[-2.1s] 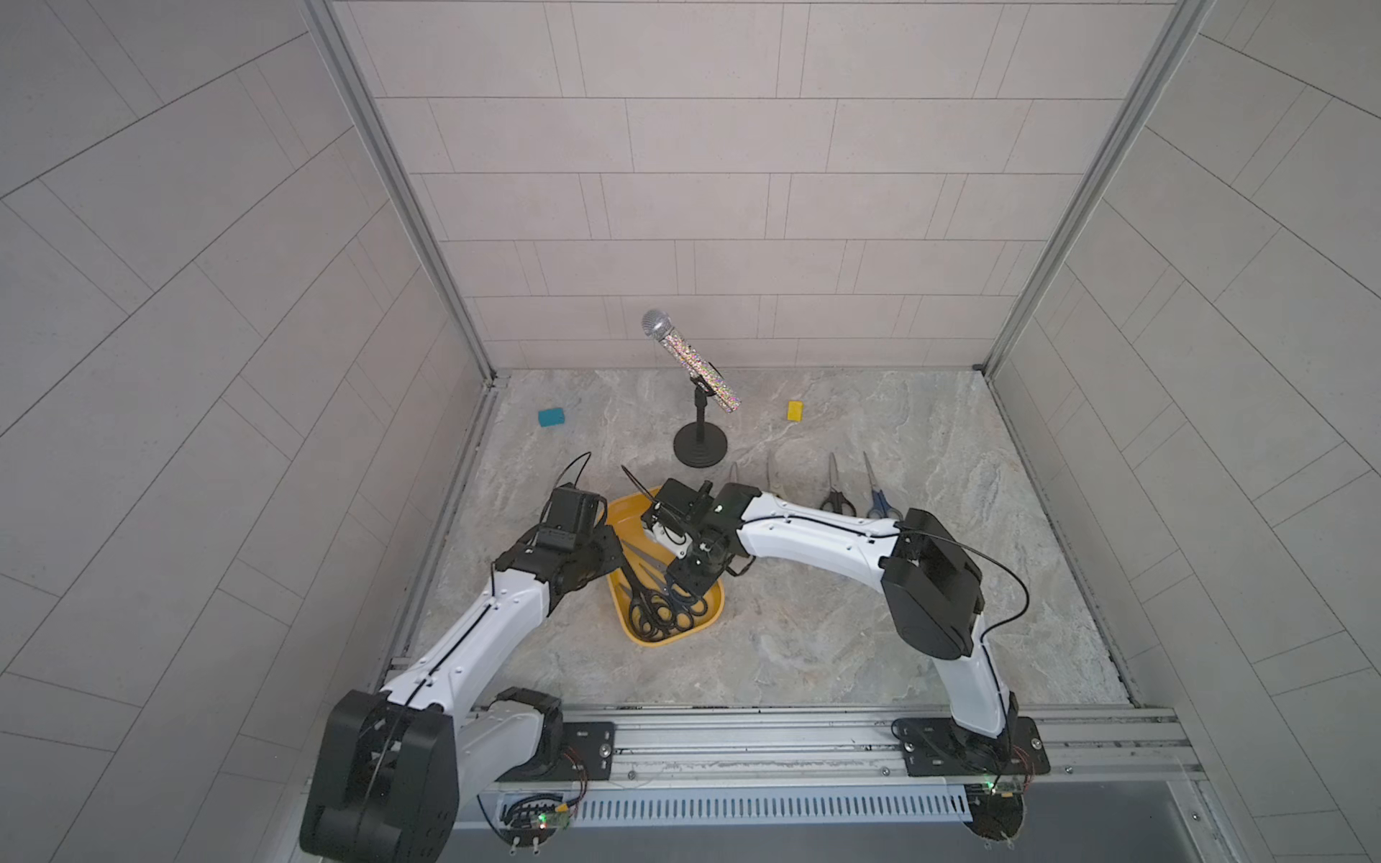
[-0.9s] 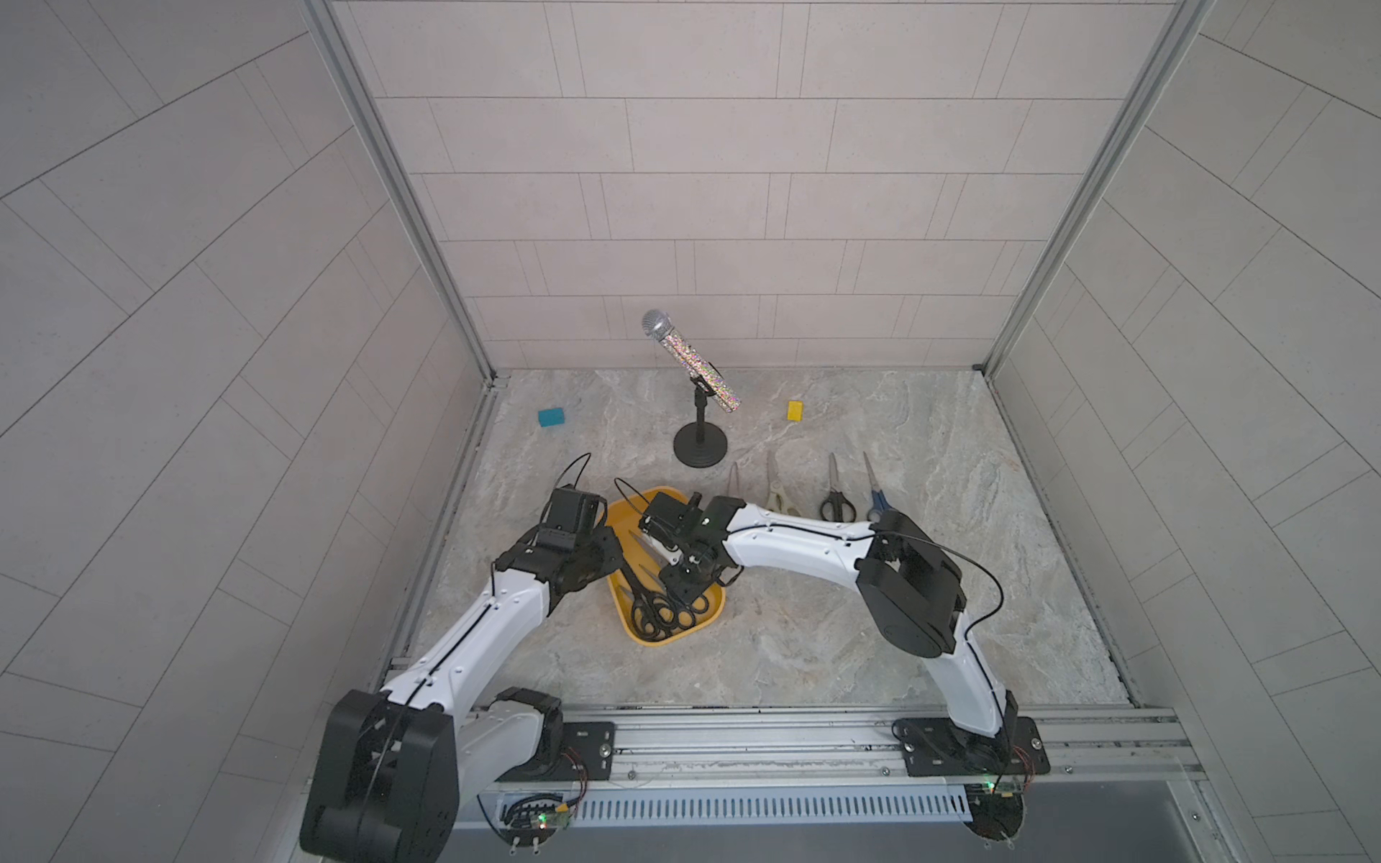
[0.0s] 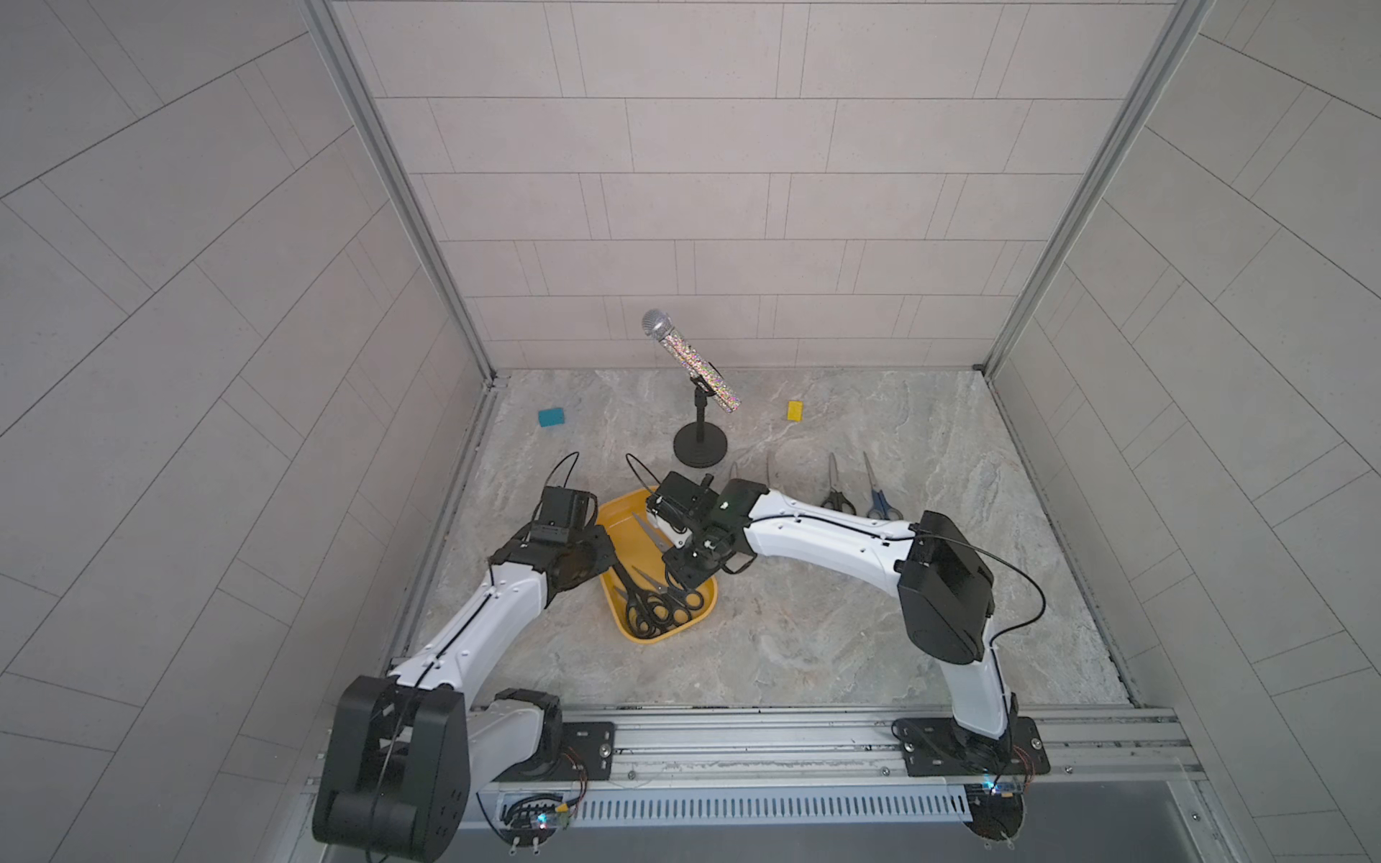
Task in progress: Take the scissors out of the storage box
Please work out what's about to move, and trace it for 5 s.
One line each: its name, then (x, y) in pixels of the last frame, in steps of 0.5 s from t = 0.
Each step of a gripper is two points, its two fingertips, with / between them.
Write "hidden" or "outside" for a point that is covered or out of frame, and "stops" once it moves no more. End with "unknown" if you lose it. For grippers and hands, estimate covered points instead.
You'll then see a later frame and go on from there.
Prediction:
dark blue-handled scissors: (682, 561) (785, 548) (883, 567) (899, 591) (900, 601) (898, 602) (898, 602) (898, 602) (898, 602) hidden hidden
right gripper: (680, 574)/(688, 583) (784, 561)/(794, 566) (883, 576)/(894, 577) (895, 596)/(906, 596) (894, 603)/(910, 603) (875, 573)/(896, 573) (770, 551)/(787, 562) (679, 573)/(697, 586) (663, 585)/(680, 600) (647, 593)/(665, 606) (649, 595)/(662, 605)

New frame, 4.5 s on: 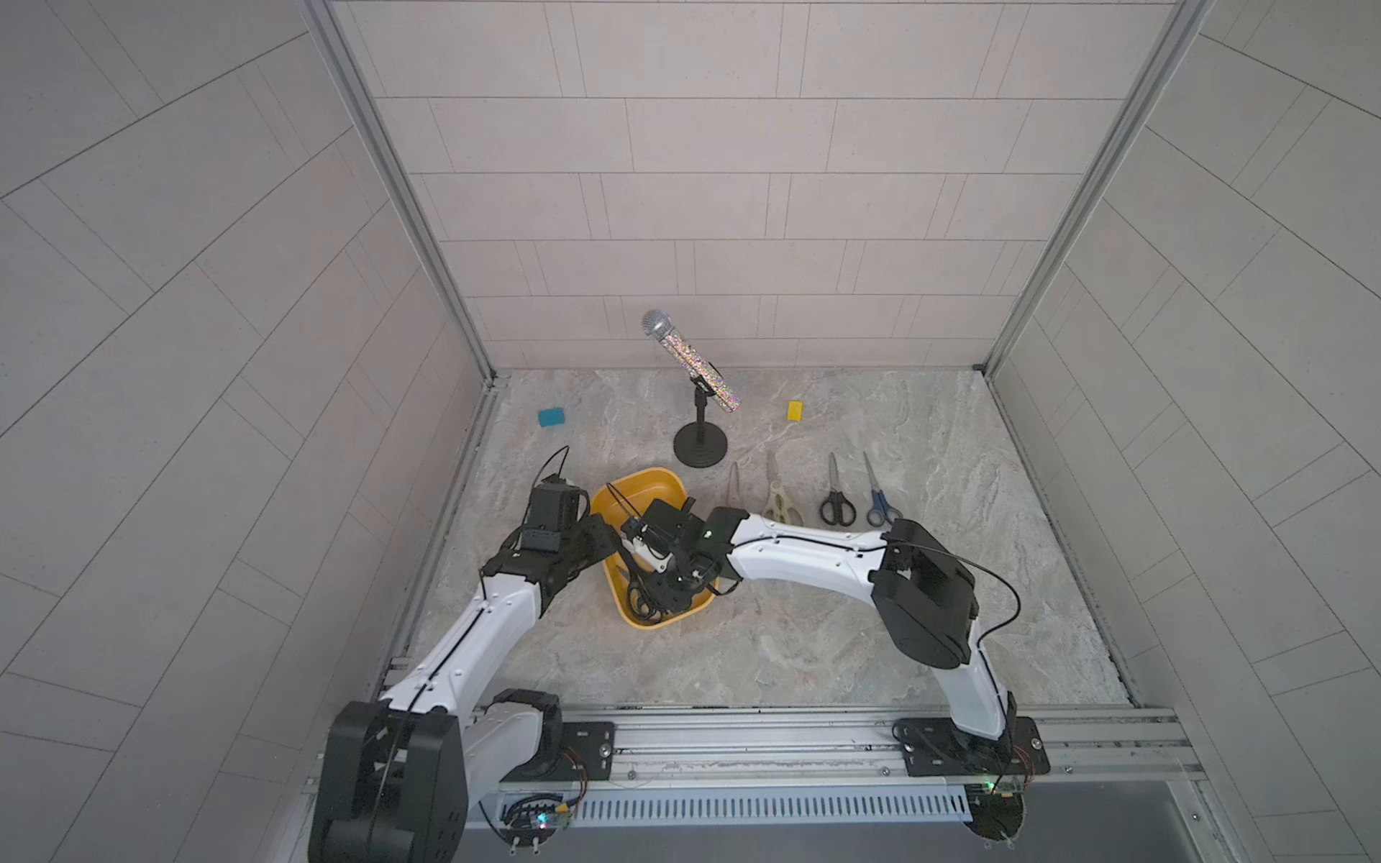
large all-black scissors: (639, 580) (637, 580) (637, 580) (655, 553) (748, 554) (836, 574) (850, 592) stops
right gripper: (647, 593)/(665, 606) (649, 595)/(662, 605) (649, 595)/(660, 604) (667, 570)/(678, 579) (760, 576)/(771, 581) (847, 600)/(858, 602) (859, 611)/(870, 611) (854, 609)/(868, 610) (818, 584)/(837, 592) (705, 583)/(724, 595) (663, 594)/(681, 607)

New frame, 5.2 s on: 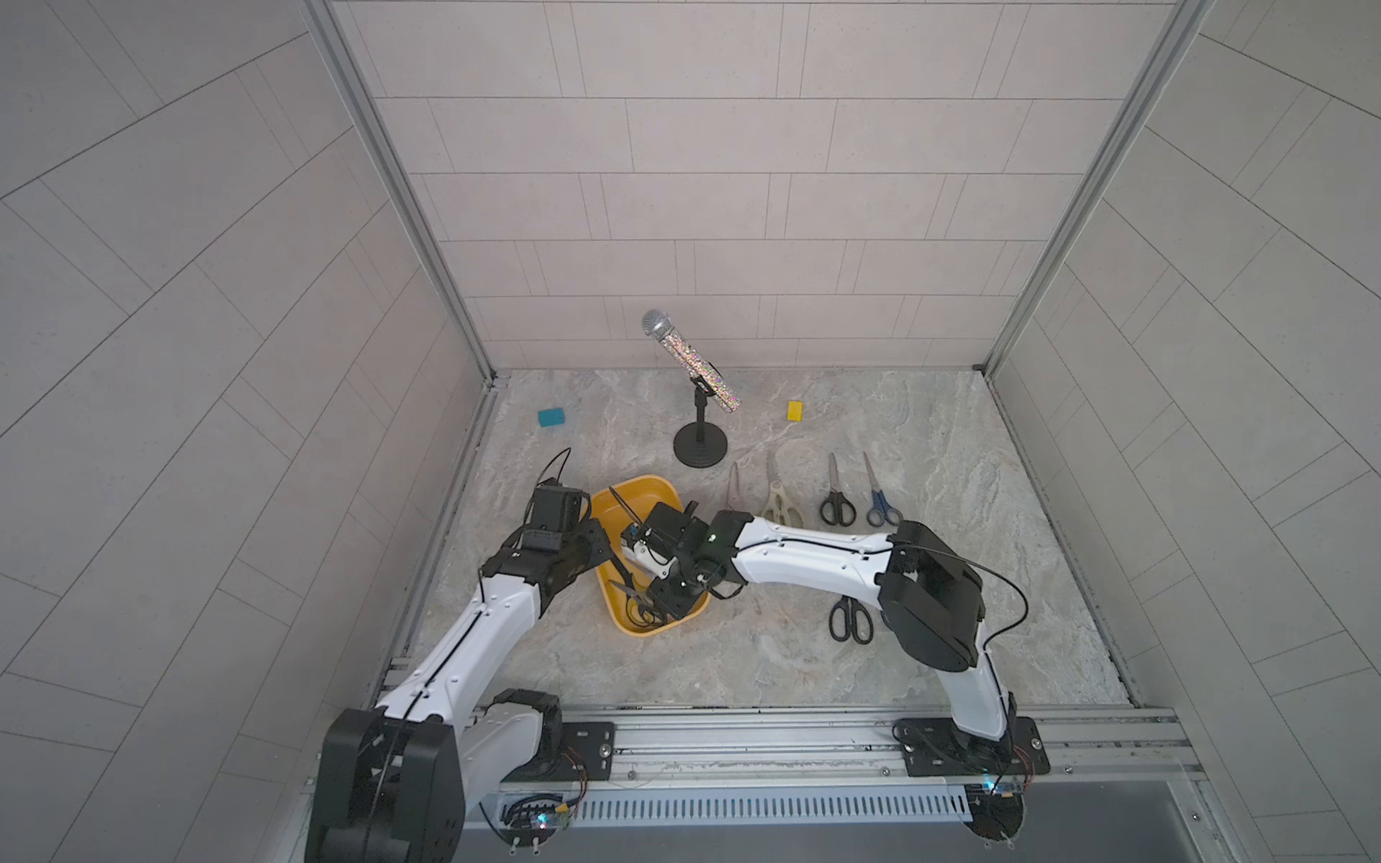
small dark grey-handled scissors: (669, 580) (669, 580) (666, 580) (666, 573) (669, 562) (743, 561) (788, 579) (791, 595) stops
right gripper: (654, 600)/(671, 613) (656, 595)/(673, 608) (657, 595)/(670, 605) (665, 588)/(676, 597) (677, 577)/(688, 585) (752, 577)/(763, 583) (792, 593)/(804, 596) (792, 602)/(807, 605) (754, 583)/(771, 592) (694, 593)/(712, 606) (655, 607)/(674, 622)

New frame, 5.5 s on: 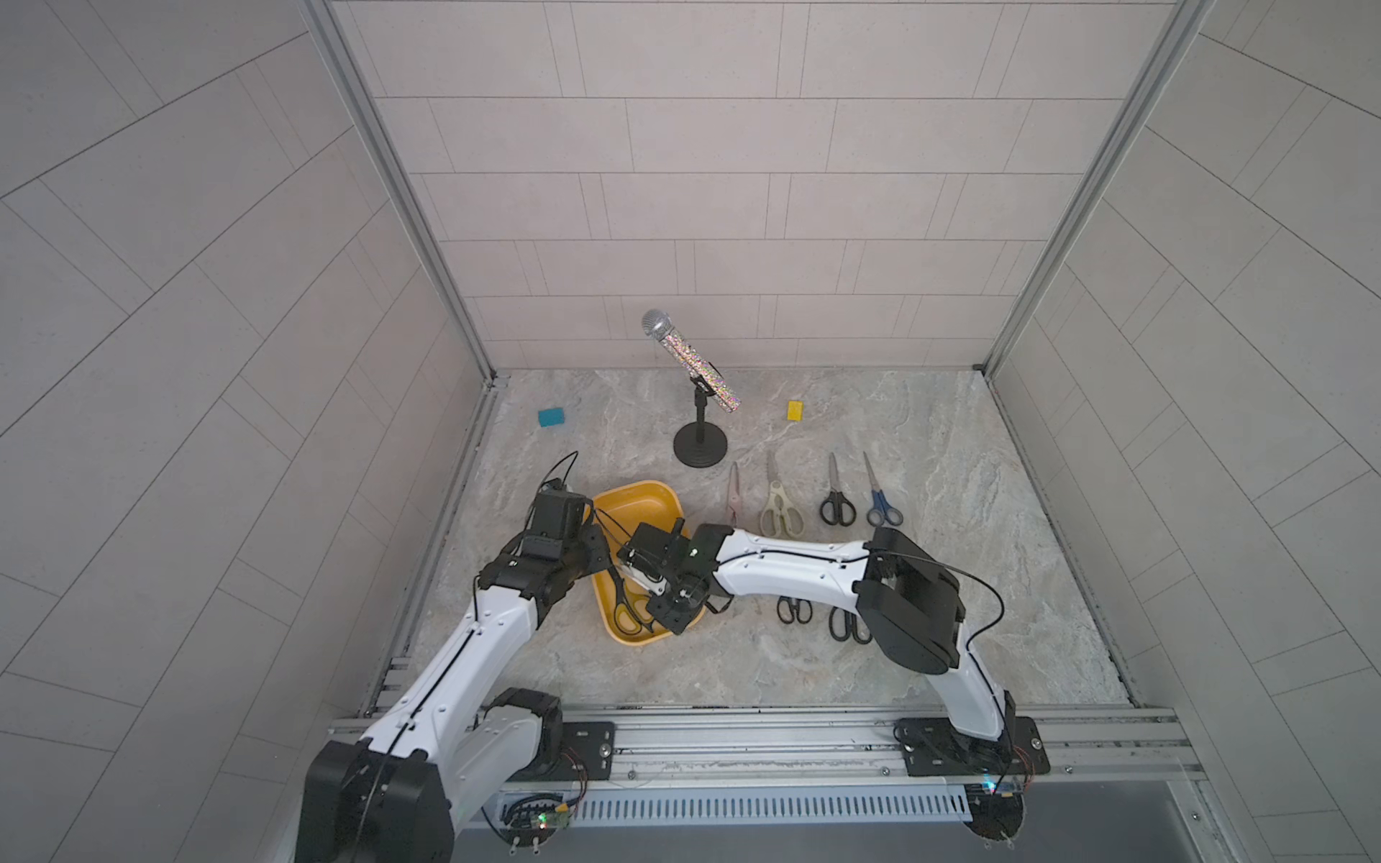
black and yellow scissors: (626, 604) (626, 595) (632, 593) (634, 604) (634, 621) (633, 616) (632, 615) (634, 615) (636, 601) (642, 588) (647, 583)
small black-handled scissors: (656, 591) (656, 583) (658, 579) (663, 597) (669, 619) (669, 616) (669, 614) (673, 611) (671, 602) (678, 590) (683, 585)
left gripper: (604, 559)/(593, 565) (602, 554)/(591, 561) (606, 551)/(595, 557) (608, 557)/(598, 564) (608, 567)/(597, 573) (605, 564)/(594, 570) (586, 534)/(595, 553) (561, 526)/(574, 546) stops
right gripper: (654, 615)/(671, 628) (649, 608)/(667, 621) (662, 589)/(679, 602) (668, 583)/(683, 596) (663, 595)/(680, 608) (648, 604)/(665, 617) (645, 608)/(662, 620) (641, 619)/(658, 630) (636, 612)/(651, 621) (641, 601)/(653, 610) (650, 598)/(661, 607)

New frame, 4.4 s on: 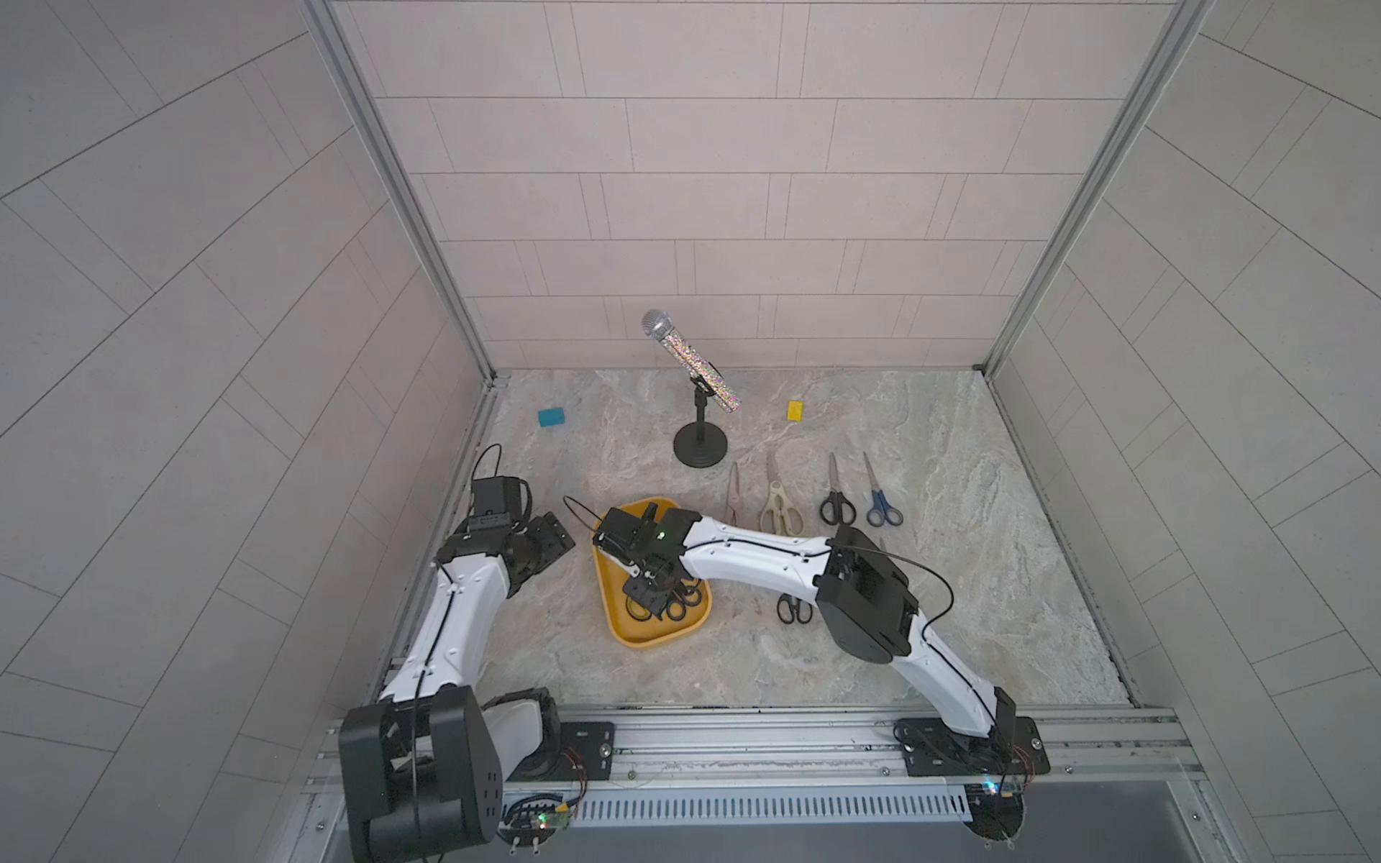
black and yellow scissors: (641, 589) (646, 584) (647, 584) (647, 585) (649, 583) (653, 561) (695, 550) (750, 584) (758, 614) (747, 626) (747, 626)
right gripper: (639, 602)/(652, 611) (648, 599)/(660, 607) (650, 599)/(662, 608) (649, 600)/(661, 608) (651, 598)/(662, 607) (661, 578)/(671, 587) (704, 572)/(715, 579) (759, 605)/(769, 610) (765, 629)/(778, 633) (749, 636)/(766, 641) (742, 608)/(762, 617)

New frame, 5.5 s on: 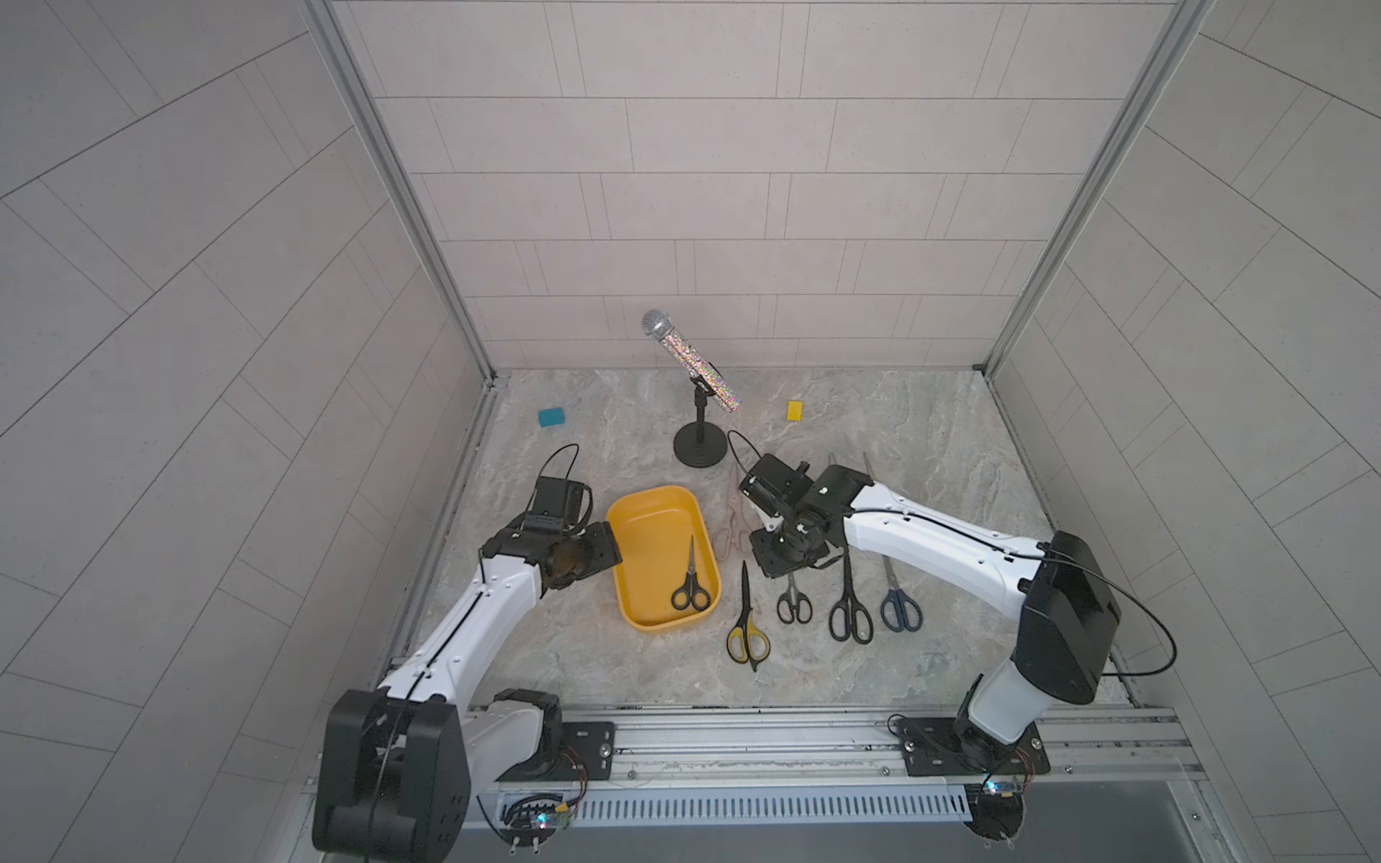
small black-handled scissors: (690, 583) (686, 580) (667, 582) (662, 579) (662, 574) hidden hidden hidden hidden hidden hidden
left gripper: (613, 537)/(621, 561) (619, 546)/(608, 552) (602, 558)/(592, 566) stops
right gripper: (757, 567)/(777, 576) (760, 570)/(779, 580) (689, 578)/(708, 589) (648, 591)/(667, 602) (641, 591)/(658, 604) (642, 574)/(656, 585) (642, 573)/(655, 584) stops

